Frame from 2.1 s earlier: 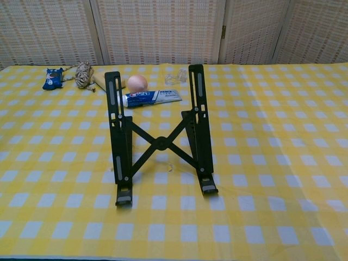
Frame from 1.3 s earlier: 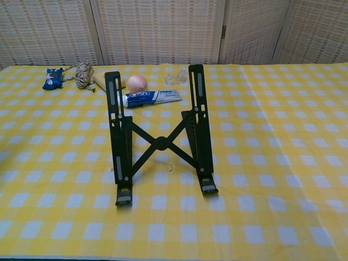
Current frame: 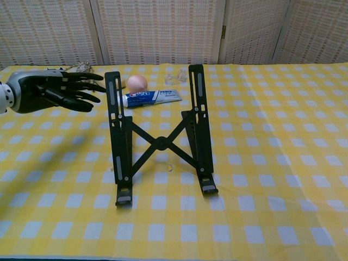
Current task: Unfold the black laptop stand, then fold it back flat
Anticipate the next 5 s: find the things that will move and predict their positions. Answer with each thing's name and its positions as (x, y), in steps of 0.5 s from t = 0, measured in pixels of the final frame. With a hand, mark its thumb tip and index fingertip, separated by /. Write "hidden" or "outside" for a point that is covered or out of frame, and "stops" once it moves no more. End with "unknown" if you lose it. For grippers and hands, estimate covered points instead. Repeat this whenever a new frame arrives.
black laptop stand: (162, 138) (163, 138) (161, 138) (151, 144) (148, 148) (148, 148) (148, 149) (147, 152) (145, 156) (145, 162) (145, 167)
left robot hand: (91, 109)/(103, 78) (121, 101)/(141, 82) (105, 97)/(137, 80) (71, 110)/(120, 88) (54, 122)/(115, 96) (56, 122)/(116, 97) (56, 122)/(116, 96) (56, 118)/(114, 93) (55, 113)/(112, 88) (58, 111)/(112, 88) (58, 115)/(112, 88)
right robot hand: outside outside outside (320, 150)/(286, 80) (262, 135)/(233, 73) (201, 123)/(177, 82) (183, 134)/(161, 105) (185, 142)/(164, 121) (191, 140)/(170, 124) (200, 144)/(177, 130) (203, 158)/(177, 136)

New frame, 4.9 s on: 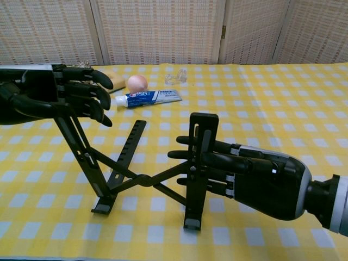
left robot hand: (58, 111)/(111, 88) (63, 140)/(118, 93) (70, 167)/(111, 126) (78, 183)/(108, 148) (85, 187)/(109, 157) (90, 186)/(112, 159) (95, 188)/(114, 162) (94, 185)/(113, 162) (95, 185)/(111, 163) (92, 184)/(111, 160) (82, 177)/(108, 148)
right robot hand: (202, 158)/(177, 140) (209, 154)/(176, 108) (212, 127)/(181, 85) (214, 118)/(186, 79) (215, 128)/(186, 86) (216, 141)/(183, 93) (217, 145)/(184, 97) (217, 145)/(186, 98) (217, 148)/(186, 101) (221, 168)/(193, 115) (216, 187)/(199, 127)

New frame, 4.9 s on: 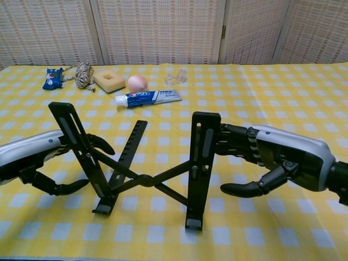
black laptop stand: (146, 167) (146, 167) (148, 165) (153, 158) (159, 170) (159, 170) (159, 170) (159, 170) (159, 169) (157, 169) (156, 169)
left robot hand: (88, 181)/(114, 153) (57, 162)/(85, 124) (36, 141)/(68, 103) (33, 125)/(67, 97) (48, 121)/(80, 91) (92, 135)/(122, 94) (105, 140)/(131, 98) (114, 144)/(137, 102) (117, 146)/(139, 105) (120, 147)/(142, 109) (126, 146)/(146, 113)
right robot hand: (221, 188)/(202, 128) (199, 181)/(184, 120) (186, 169)/(175, 108) (194, 140)/(190, 85) (257, 82)/(258, 20) (251, 125)/(231, 90) (233, 150)/(225, 129) (218, 169)/(216, 157) (209, 178)/(205, 165) (201, 179)/(196, 167) (195, 180)/(189, 168)

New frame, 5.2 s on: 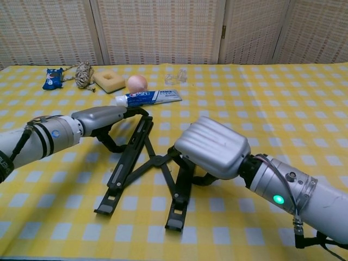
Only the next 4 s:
black laptop stand: (156, 170) (155, 175) (154, 178) (154, 178) (154, 178) (154, 178) (166, 173) (182, 174) (182, 174)
left robot hand: (128, 146)/(148, 115) (137, 153)/(159, 121) (128, 155)/(149, 112) (113, 145)/(132, 99) (106, 142)/(124, 97) (101, 139)/(118, 94) (101, 138)/(117, 92) (95, 133)/(114, 86) (38, 107)/(52, 52)
right robot hand: (192, 180)/(186, 169) (180, 181)/(175, 169) (183, 186)/(159, 165) (193, 197)/(132, 162) (184, 192)/(122, 168) (180, 192)/(121, 174) (183, 187)/(150, 175) (200, 179)/(136, 148) (292, 132)/(251, 72)

